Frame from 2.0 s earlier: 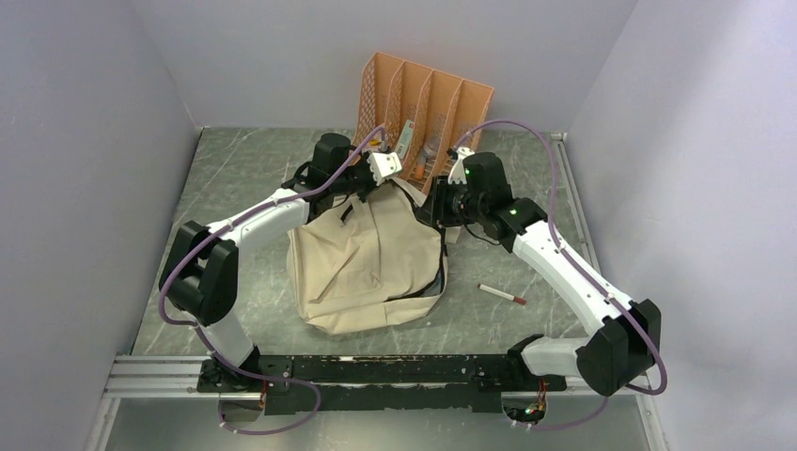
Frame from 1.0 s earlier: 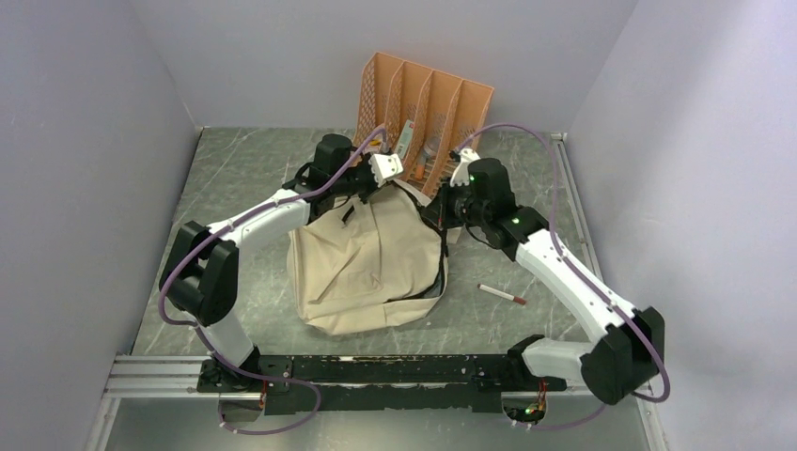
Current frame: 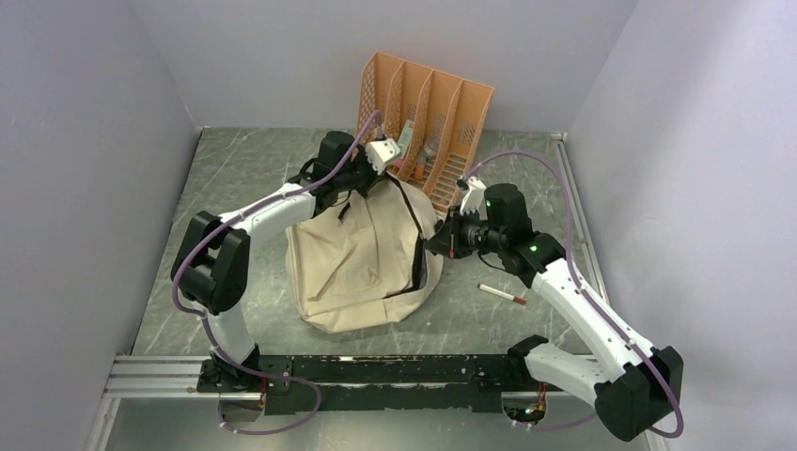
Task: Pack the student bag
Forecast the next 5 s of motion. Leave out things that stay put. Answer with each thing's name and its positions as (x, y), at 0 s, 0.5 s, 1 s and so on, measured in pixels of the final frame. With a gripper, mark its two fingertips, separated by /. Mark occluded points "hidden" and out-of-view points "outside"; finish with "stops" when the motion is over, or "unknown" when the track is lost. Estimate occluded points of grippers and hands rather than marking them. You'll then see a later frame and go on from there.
beige backpack: (364, 255) (363, 253) (362, 252) (362, 252) (363, 253) (367, 253) (383, 229) (376, 216) (377, 209) stops
robot's left gripper: (382, 175)/(382, 176) (369, 168)/(372, 172) (396, 162)/(399, 198) (437, 221)/(424, 247) (432, 227)/(430, 230) (433, 214)/(433, 215) (420, 158)/(421, 159) (393, 136)/(394, 137) (383, 145)/(384, 146) (381, 138)/(382, 140) (382, 131)/(383, 132)
robot's right gripper: (427, 245)/(427, 245) (432, 261)/(432, 261) (433, 253)/(433, 253) (434, 253)/(434, 253) (434, 253)/(434, 253) (439, 231)/(439, 231) (437, 171)/(437, 171) (425, 156)/(425, 156) (420, 184)/(420, 184) (435, 214)/(435, 214) (437, 224)/(437, 224)

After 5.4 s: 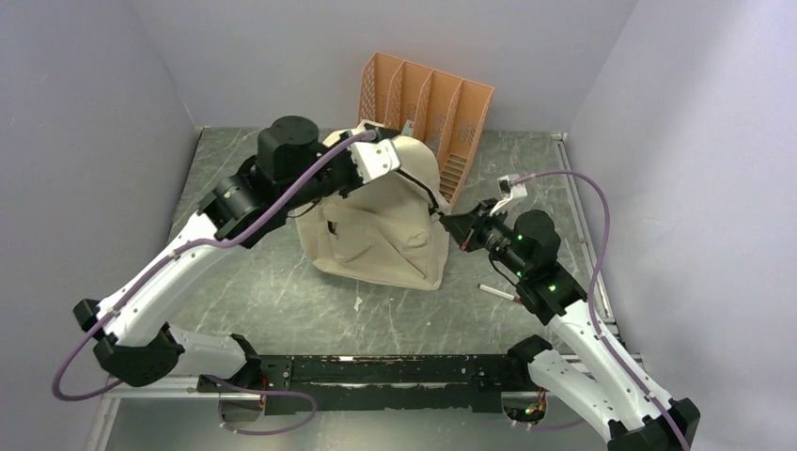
beige backpack: (377, 209) (379, 203) (379, 200) (378, 200) (378, 199) (377, 200) (379, 201) (383, 200) (387, 195) stops
robot's left gripper: (378, 150)/(381, 159) (387, 145)/(397, 184) (423, 167)/(418, 204) (443, 189)/(434, 210) (435, 184)/(429, 196) (431, 185)/(431, 185) (429, 183)/(429, 183) (425, 175)/(425, 175) (408, 157)/(412, 186) (320, 139)/(354, 162) (332, 141)/(361, 156)
robot's right gripper: (444, 216)/(444, 216) (442, 206)/(442, 206) (439, 208)/(439, 208) (439, 207)/(439, 207) (439, 208)/(439, 208) (438, 214)/(438, 214) (433, 237)/(433, 237) (435, 248)/(444, 248) (454, 226)/(468, 225) (448, 205)/(470, 207) (430, 181)/(460, 185)

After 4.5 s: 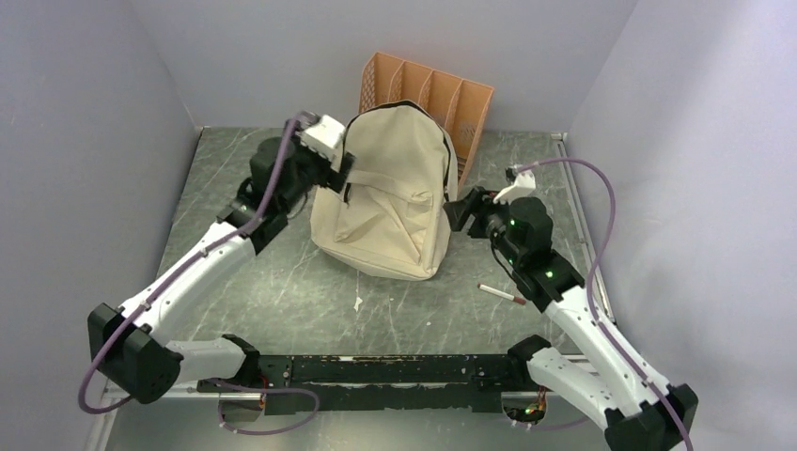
beige backpack: (387, 194) (387, 194) (387, 194) (387, 195) (380, 159) (340, 119) (334, 154) (365, 214) (386, 236) (393, 229) (395, 227)
robot's left gripper: (316, 138)/(350, 160) (334, 140)/(362, 155) (340, 136)/(363, 148) (355, 146)/(356, 147) (327, 104)/(328, 104) (270, 59)/(271, 59) (268, 101)/(269, 101) (323, 185)/(324, 185) (341, 180)/(342, 180) (350, 176)/(351, 176) (350, 177)/(351, 177)
robot's right gripper: (447, 203)/(470, 206) (429, 180)/(459, 184) (429, 176)/(452, 178) (440, 177)/(440, 177) (442, 149)/(443, 149) (416, 103)/(416, 103) (396, 145)/(397, 145) (435, 229)/(436, 229) (446, 214)/(446, 214) (458, 173)/(472, 174) (420, 205)/(434, 205)

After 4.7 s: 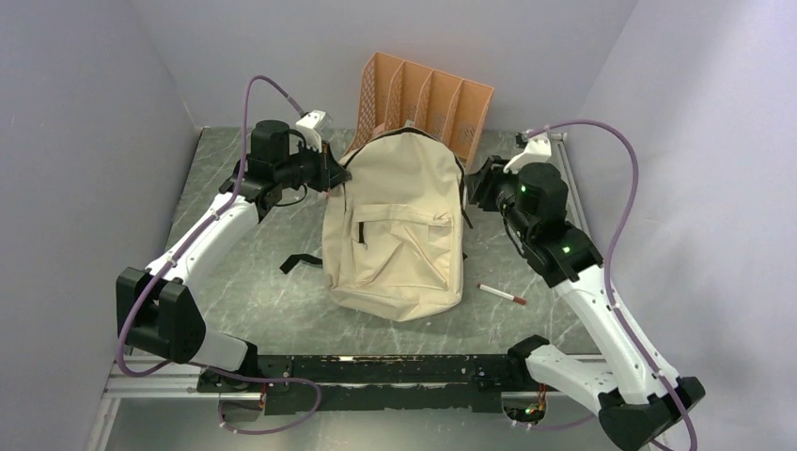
robot's left gripper: (350, 176)/(351, 176) (348, 178)/(349, 178) (349, 178)/(350, 179) (350, 179)/(351, 179) (350, 178)/(351, 179) (350, 175)/(351, 175) (352, 176)/(352, 176) (323, 164)/(349, 176) (343, 206)/(365, 222) (356, 210)/(367, 235) (367, 223)/(370, 234)
robot's right gripper: (466, 176)/(482, 177) (380, 231)/(394, 230) (358, 240)/(371, 239) (354, 234)/(364, 232) (370, 225)/(370, 225) (399, 226)/(399, 226) (419, 221)/(419, 221) (401, 227)/(401, 227) (386, 227)/(386, 227) stops

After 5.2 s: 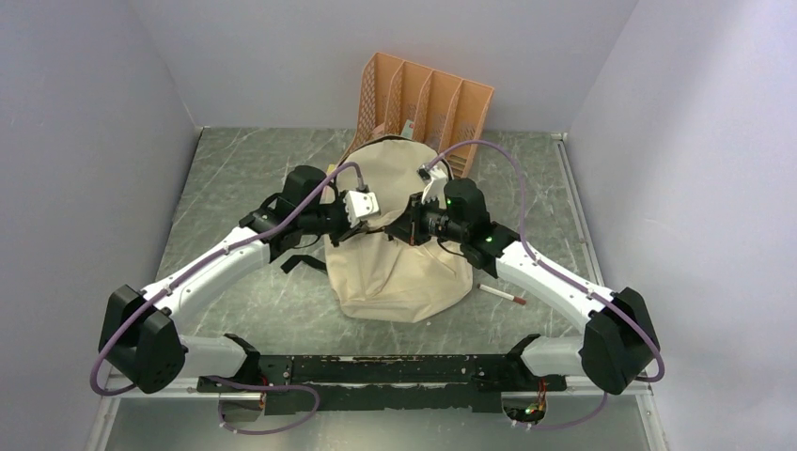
robot's left gripper: (368, 226)/(369, 230) (364, 227)/(364, 228) (361, 228)/(361, 229) (359, 227)/(359, 228) (359, 226)/(359, 227) (354, 224)/(355, 225) (353, 223)/(353, 224) (356, 224)/(356, 225) (344, 204)/(363, 228) (322, 168)/(355, 181) (319, 168)/(352, 180)
robot's right gripper: (387, 228)/(387, 228) (394, 229)/(394, 229) (414, 228)/(414, 228) (441, 223)/(441, 223) (451, 221)/(451, 221) (451, 221)/(451, 221) (452, 228)/(452, 228) (446, 205)/(455, 203) (437, 204)/(456, 204) (443, 207)/(468, 210) (447, 212)/(471, 214)

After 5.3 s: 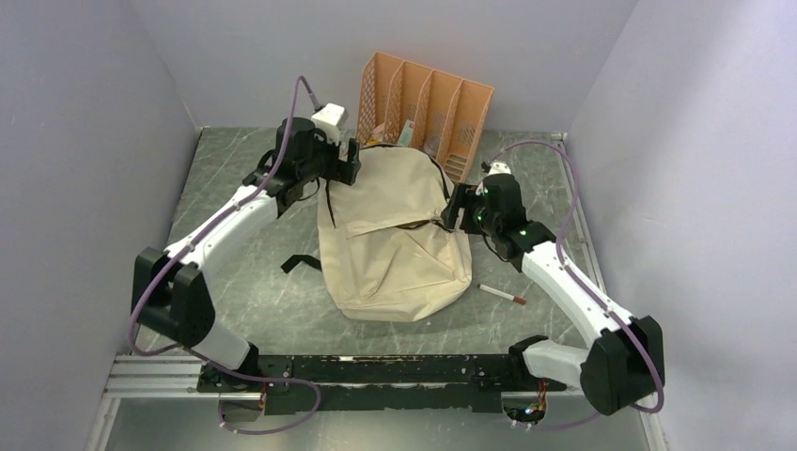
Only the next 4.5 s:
beige backpack: (394, 234) (393, 235) (393, 233) (363, 209) (309, 173) (275, 206) (262, 244) (255, 261) (258, 265) (261, 265)
robot's left gripper: (328, 153)/(359, 165) (342, 166)/(364, 177) (359, 179)/(359, 179) (343, 133)/(344, 133) (284, 76)/(285, 77) (258, 112)/(259, 112) (253, 169)/(254, 169) (242, 150)/(281, 157) (213, 216)/(249, 196) (211, 286)/(236, 254)
robot's right gripper: (444, 213)/(470, 216) (440, 206)/(461, 212) (446, 208)/(446, 208) (446, 180)/(446, 180) (379, 179)/(379, 179) (301, 230)/(302, 230) (271, 272)/(271, 271) (262, 290)/(263, 289) (307, 297)/(321, 284) (322, 226)/(341, 217)

